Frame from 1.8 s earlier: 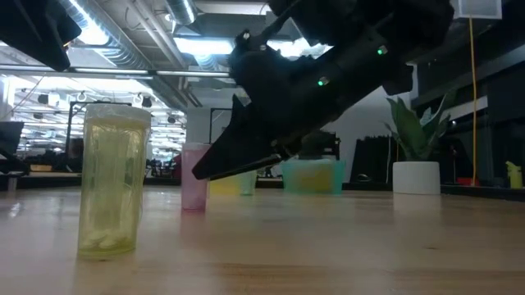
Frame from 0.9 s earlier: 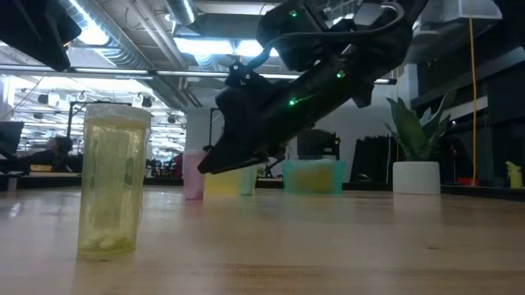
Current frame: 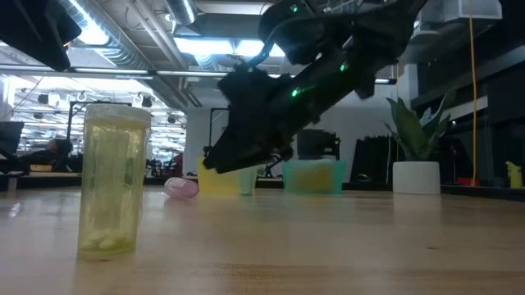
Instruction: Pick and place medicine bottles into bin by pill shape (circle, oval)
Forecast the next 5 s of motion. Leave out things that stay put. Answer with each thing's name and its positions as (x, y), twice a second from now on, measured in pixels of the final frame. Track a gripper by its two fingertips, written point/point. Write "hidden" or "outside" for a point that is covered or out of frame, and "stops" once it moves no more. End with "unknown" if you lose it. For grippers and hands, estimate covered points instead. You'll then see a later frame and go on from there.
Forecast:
robot's left gripper: (63, 66)/(35, 46) (109, 111)/(99, 105) (149, 157)/(140, 158) (167, 186)/(158, 188) (169, 184)/(159, 179) (184, 200)/(174, 197) (205, 179)/(198, 177) (152, 164)/(142, 162) (160, 168)/(153, 168) (168, 177)/(158, 179) (180, 193)/(171, 198)
robot's right gripper: (202, 162)/(214, 167) (274, 106)/(283, 119) outside outside outside outside outside outside outside outside outside

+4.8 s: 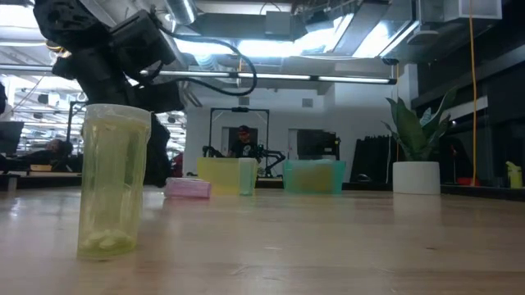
pink medicine bottle: (187, 188) (187, 188) (186, 188) (171, 183) (114, 163) (63, 148) (39, 159) (19, 168) (11, 167) (8, 170) (8, 170)
robot's left gripper: (172, 184)/(163, 188) (185, 195)/(177, 201) (179, 198)/(172, 203) (174, 183)/(171, 186) (123, 121)/(119, 121) (50, 144)/(40, 143) (15, 158)/outside (15, 158)/outside (8, 157)/outside (10, 157)/outside outside

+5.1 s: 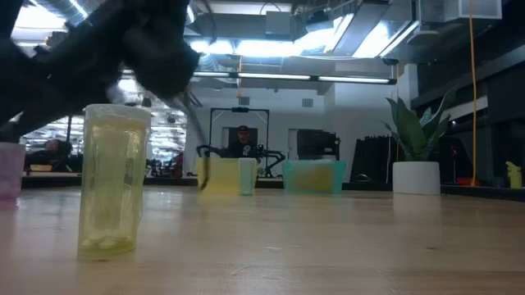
pink medicine bottle: (8, 170) (8, 170) (8, 170) (11, 171) (12, 171) (87, 131) (186, 104) (221, 124) hidden hidden hidden
robot's left gripper: (10, 132)/outside (38, 90)/(25, 83) outside (6, 157)/outside (28, 156)/(10, 156) (46, 142)/(37, 140) (195, 85)/(198, 84) (224, 139)/(227, 139) (221, 166)/(224, 166) (220, 166)/(225, 166) (223, 159)/(228, 159)

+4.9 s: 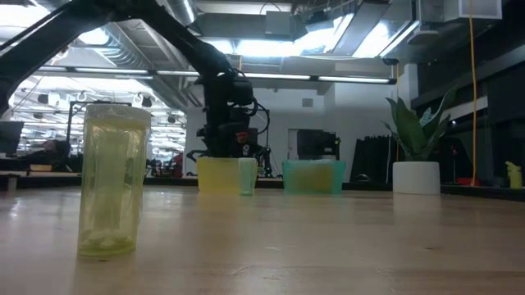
yellow medicine bottle: (112, 178) (112, 178) (112, 178) (112, 178) (112, 178) (112, 178) (112, 178) (112, 178) (124, 166) (136, 153) (148, 141)
robot's left gripper: (219, 164)/(224, 165) (217, 129)/(221, 128) (184, 79)/(181, 69) (85, 104)/(60, 92) (67, 174)/(36, 173) (87, 162)/(59, 159) (92, 164)/(53, 157) (112, 161)/(68, 155) (134, 157)/(93, 148) (139, 155)/(101, 146) (161, 122)/(150, 116)

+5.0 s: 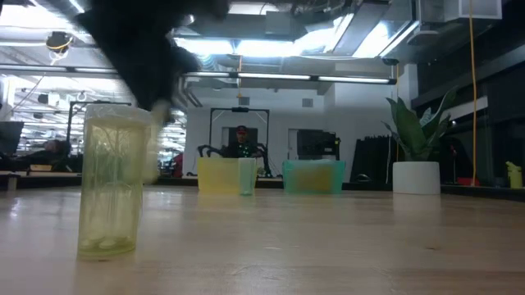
yellow medicine bottle: (148, 141) (216, 109) (237, 141) hidden hidden hidden hidden hidden hidden hidden hidden
robot's left gripper: (161, 122)/(150, 116) (237, 84)/(239, 83) (238, 135)/(241, 135) (241, 162)/(244, 163) (239, 164)/(244, 164) (239, 162)/(244, 162) (227, 119)/(231, 115) (184, 70)/(175, 57) (148, 25)/(131, 0) (166, 24)/(158, 0) (170, 21)/outside

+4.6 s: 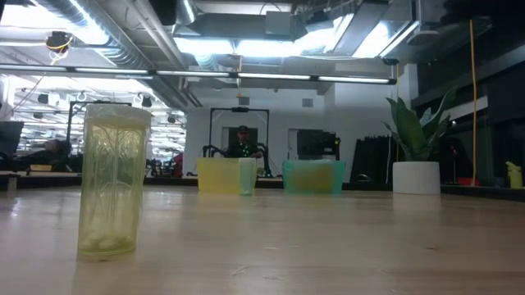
yellow medicine bottle: (113, 179) (113, 179) (113, 179) (113, 179) (113, 179) (113, 179) (113, 179) (113, 179) (113, 179) (123, 169) (175, 114)
robot's left gripper: (166, 23)/outside (170, 21)/outside (171, 20)/outside (176, 17)/outside outside (41, 81)/outside (65, 146)/(15, 139) (123, 146)/(64, 125) (146, 146)/(104, 128) (136, 144)/(106, 130) (178, 72)/(170, 59)
robot's right gripper: (449, 3)/(446, 16) outside (428, 55)/(412, 67) (422, 98)/(411, 105) (425, 105)/(415, 115) stops

